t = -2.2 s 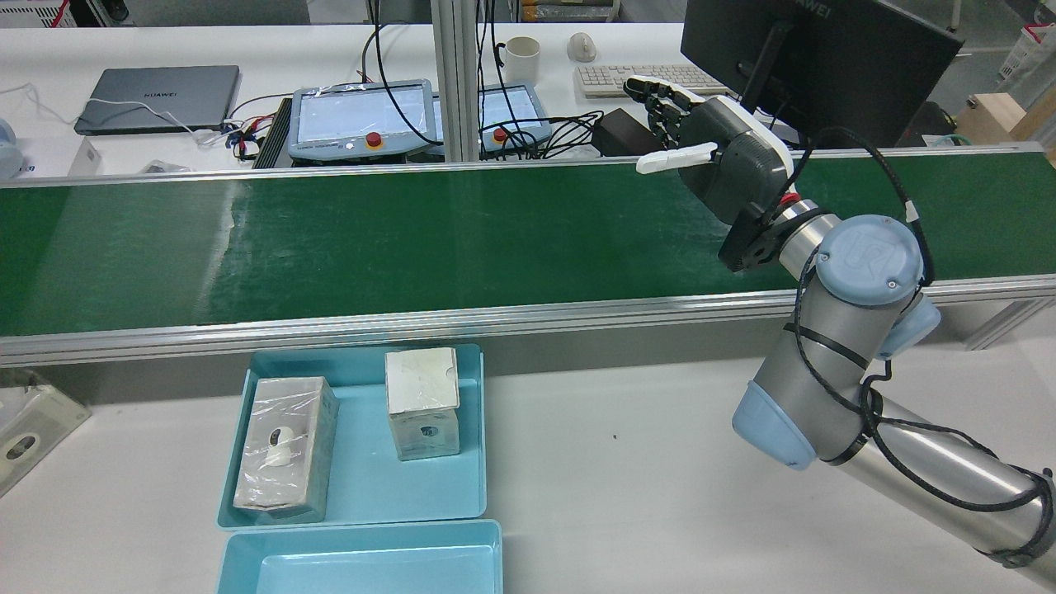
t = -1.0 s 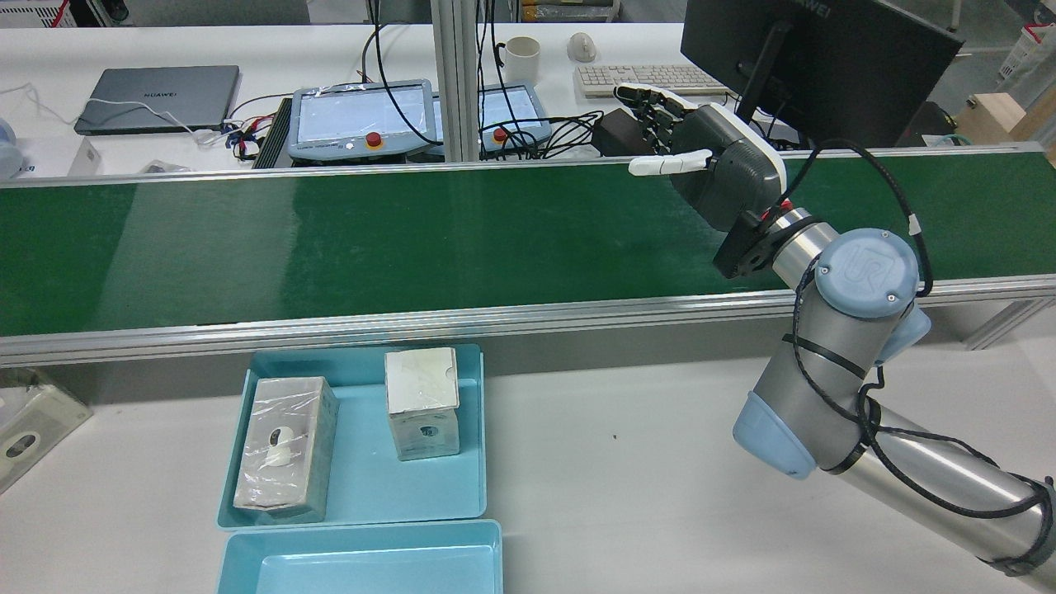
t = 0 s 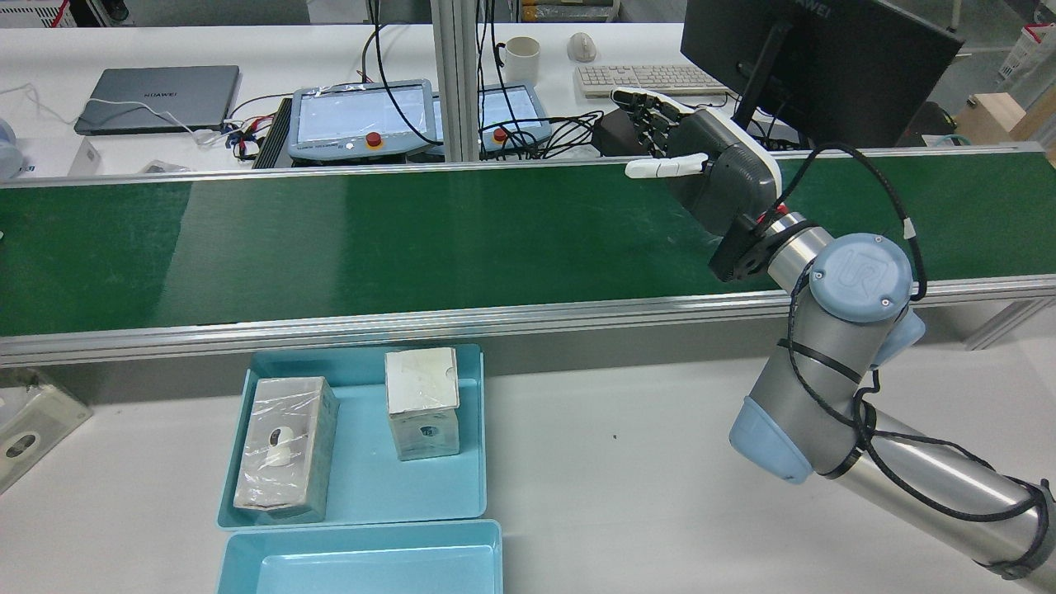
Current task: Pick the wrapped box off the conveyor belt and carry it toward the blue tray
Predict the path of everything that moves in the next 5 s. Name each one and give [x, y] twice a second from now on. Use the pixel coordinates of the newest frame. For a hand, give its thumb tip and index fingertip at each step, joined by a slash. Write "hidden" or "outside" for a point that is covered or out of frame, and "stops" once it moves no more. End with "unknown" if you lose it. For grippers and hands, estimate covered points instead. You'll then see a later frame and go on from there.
large white wrapped box: hidden hidden hidden [16, 211] [39, 208] [68, 206] [96, 204] [126, 202] [160, 201] [194, 199] [226, 197]
five-fingered robot hand: [627, 170]/[614, 92] [628, 170]/[614, 93] [629, 171]/[614, 93] [630, 172]/[614, 94] [630, 172]/[614, 94] [630, 172]/[614, 94] [628, 171]/[613, 95] [624, 171]/[613, 99] [618, 176]/[610, 111] stops

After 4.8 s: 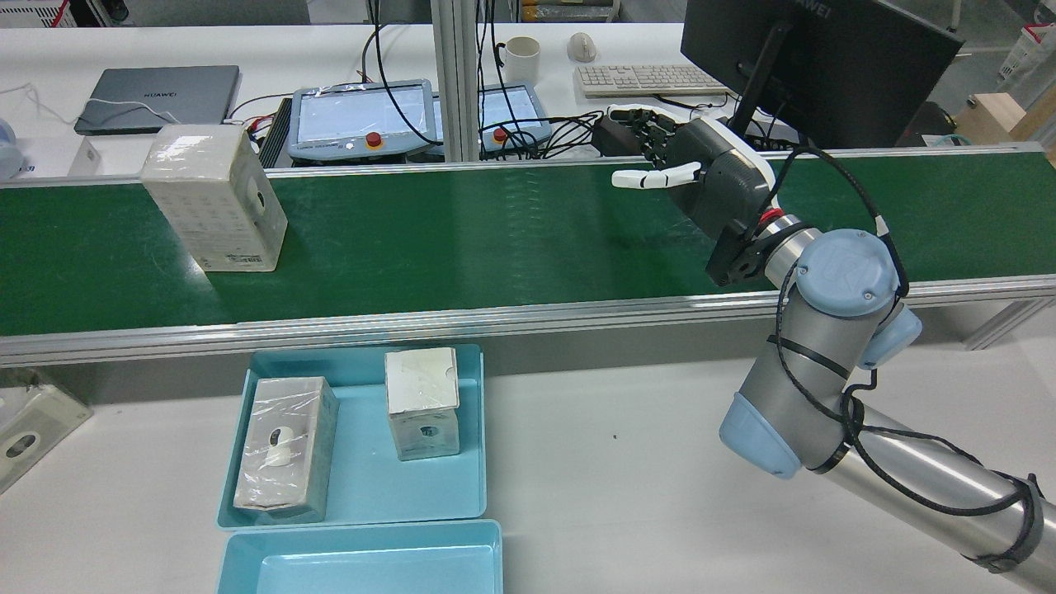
large white wrapped box: [214, 198] [247, 196] [280, 195] [313, 193] [344, 192] [375, 191] [406, 189] [439, 188] [470, 186] [501, 186] [532, 184]
five-fingered robot hand: [614, 180]/[607, 112] [612, 181]/[606, 112] [611, 182]/[604, 111] [609, 183]/[602, 111] [609, 183]/[602, 110] [609, 183]/[602, 109] [608, 183]/[601, 110] [600, 191]/[592, 118] [592, 204]/[582, 129] stops

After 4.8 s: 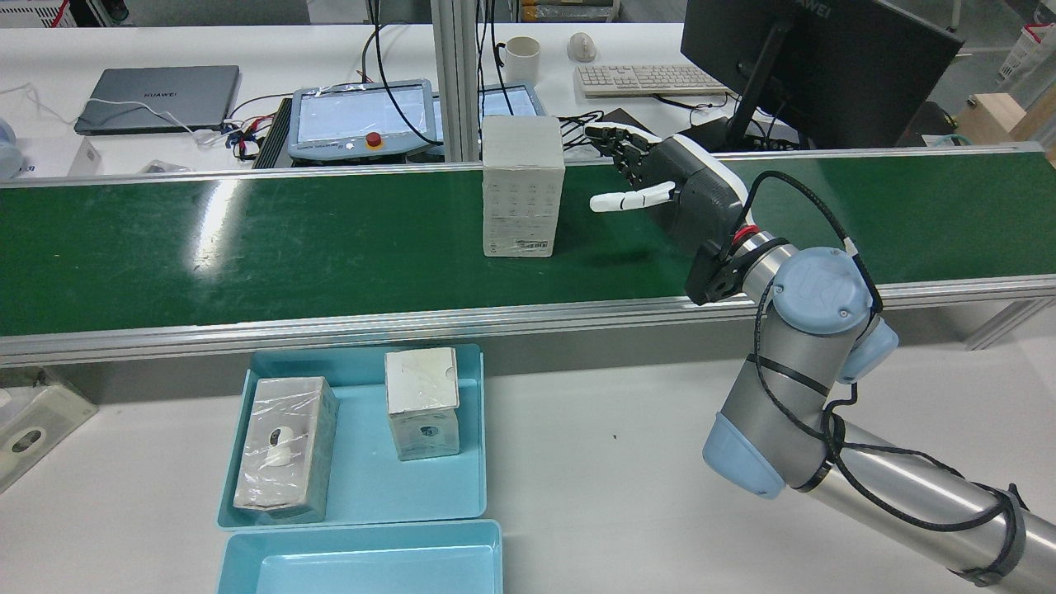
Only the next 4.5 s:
large white wrapped box: [523, 185] [551, 184] [578, 182] [602, 183] [577, 178] [462, 223] [343, 302] [298, 322] [283, 389] [326, 446]
five-fingered robot hand: [592, 205]/[584, 129] [589, 203]/[583, 131] [586, 202]/[582, 133] [587, 207]/[585, 143] [579, 217]/[561, 133] [474, 271]/[446, 166] [362, 348]/[325, 238] [304, 355]/[278, 262] [285, 349]/[269, 261] [318, 326]/[301, 248]

